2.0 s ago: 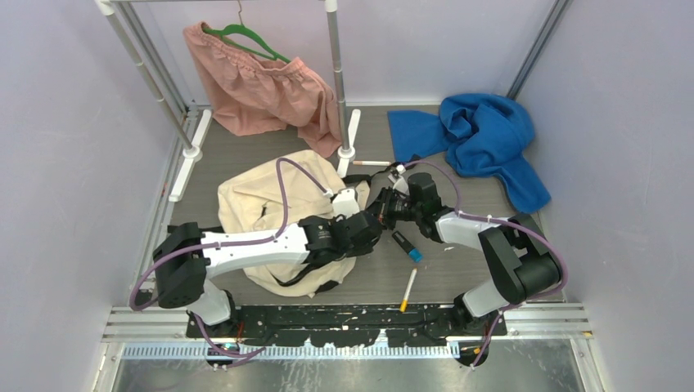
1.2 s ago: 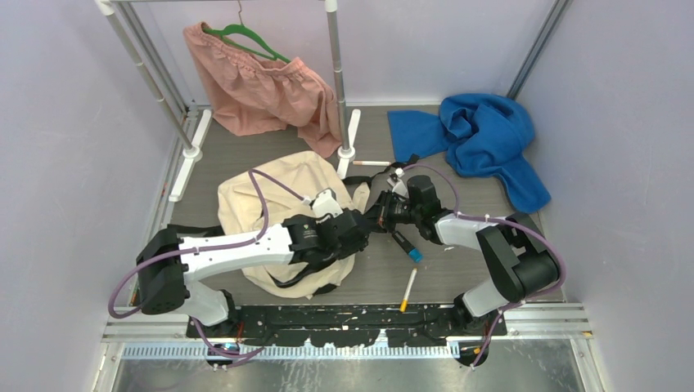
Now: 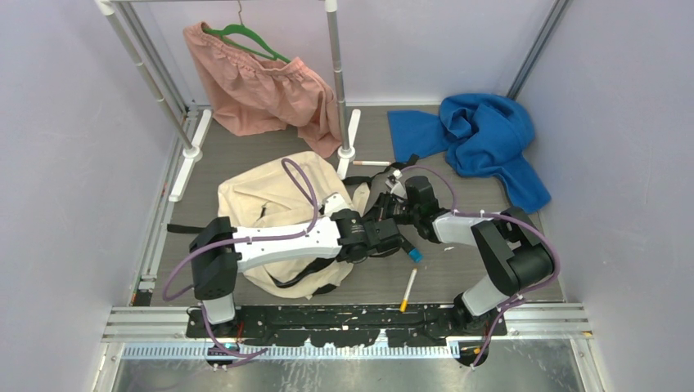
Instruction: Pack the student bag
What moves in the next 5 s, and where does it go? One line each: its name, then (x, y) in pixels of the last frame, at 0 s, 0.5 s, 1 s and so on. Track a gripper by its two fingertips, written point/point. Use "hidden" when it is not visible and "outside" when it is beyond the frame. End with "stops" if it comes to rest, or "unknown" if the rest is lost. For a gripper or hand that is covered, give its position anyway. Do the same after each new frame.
cream backpack: (291, 222) (291, 222) (291, 222) (293, 221) (294, 220) (295, 218) (294, 221) (293, 221) (295, 220) (308, 222) (310, 223)
robot's left gripper: (352, 247)/(360, 241) (349, 245)/(352, 242) (348, 248)/(349, 248) (345, 255)/(346, 255) (335, 262)/(336, 262) (320, 275)/(321, 275) (297, 283)/(298, 283) (299, 283)/(300, 283) (311, 286)/(312, 286) (306, 271)/(307, 271) (300, 282)/(300, 282)
robot's right gripper: (353, 227)/(354, 228) (353, 227)/(354, 228) (352, 228)/(353, 229) (352, 227)/(353, 228) (359, 219)/(360, 220) (362, 204)/(363, 204) (374, 187)/(390, 198) (336, 240)/(356, 250) (341, 243)/(342, 244) (369, 233)/(370, 234) (372, 223)/(390, 231)

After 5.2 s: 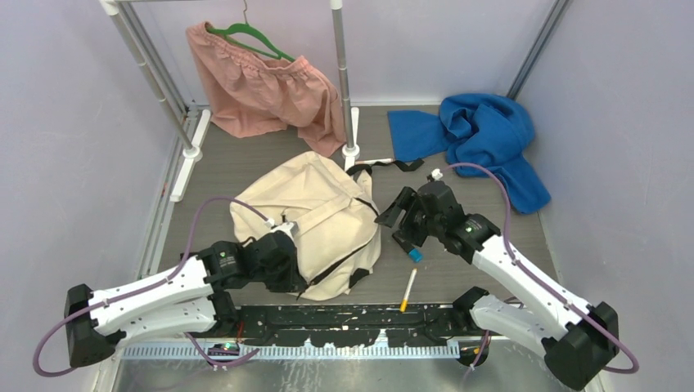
robot's left gripper: (303, 288)/(304, 288) (295, 289)/(312, 290) (285, 288)/(304, 291) (297, 293)/(311, 296) (302, 295)/(309, 296) (305, 296)/(306, 296) (290, 278)/(291, 278) (296, 281)/(296, 281) (303, 300)/(303, 300) (274, 272)/(287, 269) (285, 266)/(296, 261)
robot's right gripper: (376, 220)/(394, 233) (347, 250)/(365, 260) (348, 246)/(361, 254) (348, 246)/(360, 254) (348, 246)/(359, 253) (348, 246)/(358, 253) (359, 252)/(360, 253) (366, 253)/(367, 254) (353, 254)/(368, 249) (328, 248)/(341, 241) (328, 244)/(342, 240)

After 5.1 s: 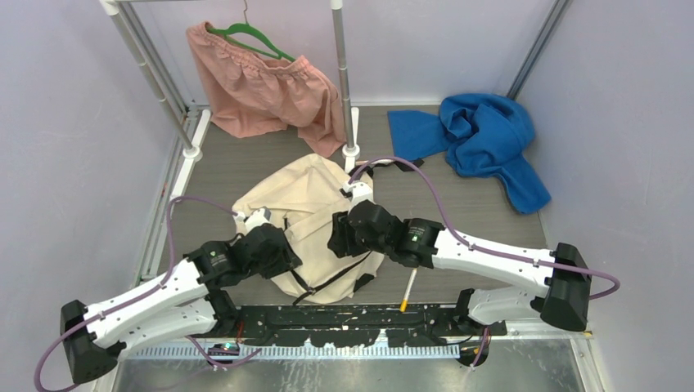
robot's left gripper: (289, 265)/(300, 260) (302, 264)/(304, 263) (299, 248)/(303, 247) (298, 255)/(313, 250) (298, 287)/(314, 293) (308, 295)/(324, 302) (314, 298)/(315, 299) (296, 284)/(297, 284) (288, 285)/(289, 285) (289, 286)/(290, 286) (297, 284)/(298, 284)
robot's right gripper: (329, 244)/(342, 240) (331, 246)/(344, 242) (335, 248)/(349, 244) (348, 252)/(368, 245) (375, 242)/(401, 250) (365, 244)/(389, 256) (359, 247)/(377, 258) (370, 250)/(371, 250) (375, 252)/(375, 253) (374, 237)/(395, 239) (338, 298)/(346, 275)

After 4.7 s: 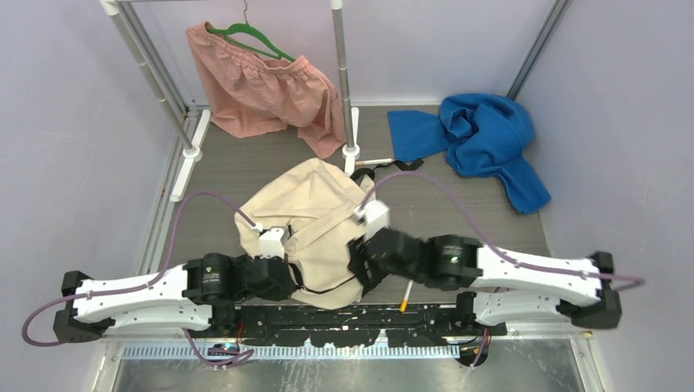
robot's left gripper: (294, 285)/(295, 285) (298, 285)/(299, 285) (292, 277)/(293, 277) (286, 268)/(286, 267) (267, 268)/(268, 268) (286, 263)/(308, 260) (308, 279)/(316, 278) (308, 277)/(308, 277) (297, 268)/(298, 267) (285, 264)/(286, 264) (258, 257)/(274, 253)
robot's right gripper: (349, 266)/(366, 254) (331, 294)/(337, 271) (334, 281)/(334, 280) (343, 279)/(343, 278) (356, 277)/(356, 276) (344, 291)/(356, 265) (337, 291)/(350, 265) (341, 281)/(342, 281) (341, 278)/(342, 277) (341, 278)/(341, 278) (347, 281)/(363, 258)

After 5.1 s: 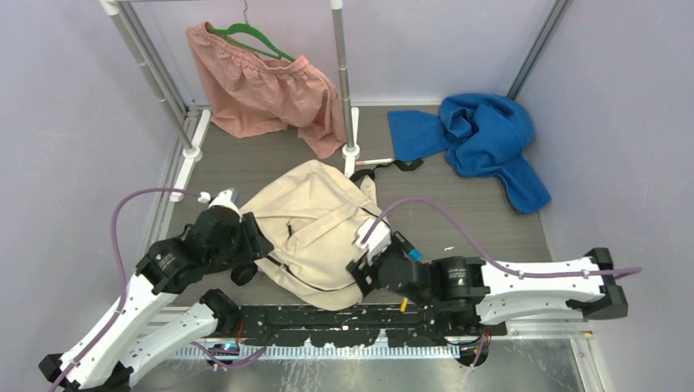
black and blue highlighter: (408, 247) (408, 247) (408, 247) (408, 247) hidden (408, 246) (408, 244) (409, 242) (396, 223) (377, 215) (354, 223)
robot's left gripper: (258, 250)/(273, 246) (282, 238)/(301, 237) (311, 239)/(324, 240) (324, 250)/(326, 250) (313, 244)/(321, 246) (300, 228)/(315, 229) (294, 229)/(312, 231) (296, 226)/(312, 230) (313, 231)/(329, 239) (305, 222)/(316, 226) (301, 217)/(302, 218)
robot's right gripper: (349, 266)/(370, 244) (373, 228)/(374, 228) (366, 254)/(366, 254) (351, 261)/(351, 261) (397, 229)/(410, 232) (408, 242)/(433, 247) (398, 246)/(414, 247) (405, 242)/(413, 244) (400, 222)/(408, 225) (371, 214)/(379, 217) (346, 229)/(353, 231)

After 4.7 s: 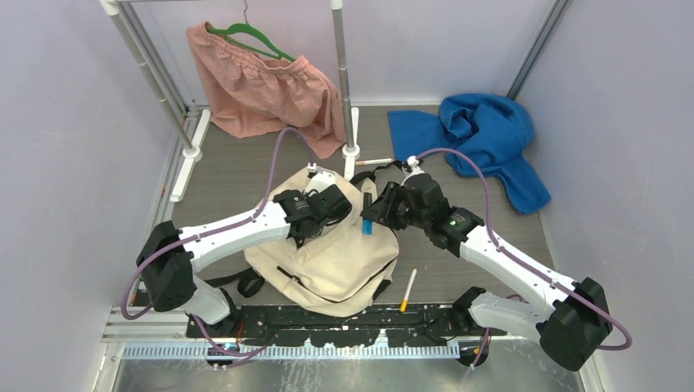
black and blue highlighter: (368, 213) (345, 229) (336, 226) (328, 222) (319, 219) (312, 215) (312, 215) (312, 216) (312, 216) (312, 217) hidden
robot's left gripper: (301, 221)/(302, 221) (304, 218)/(305, 218) (310, 223)/(311, 223) (308, 224)/(309, 224) (306, 225)/(307, 225) (307, 226)/(308, 227) (306, 227)/(307, 227) (307, 227)/(308, 228) (307, 227)/(308, 227) (307, 227)/(308, 228) (299, 222)/(316, 225)
robot's right gripper: (363, 215)/(369, 217) (341, 231)/(348, 232) (329, 250)/(337, 250) (322, 211)/(329, 215) (320, 212)/(333, 220) (399, 232)/(414, 240) (408, 276)/(422, 284) (409, 278)/(409, 278) (407, 234)/(407, 234) (413, 263)/(425, 268) (404, 283)/(415, 288)

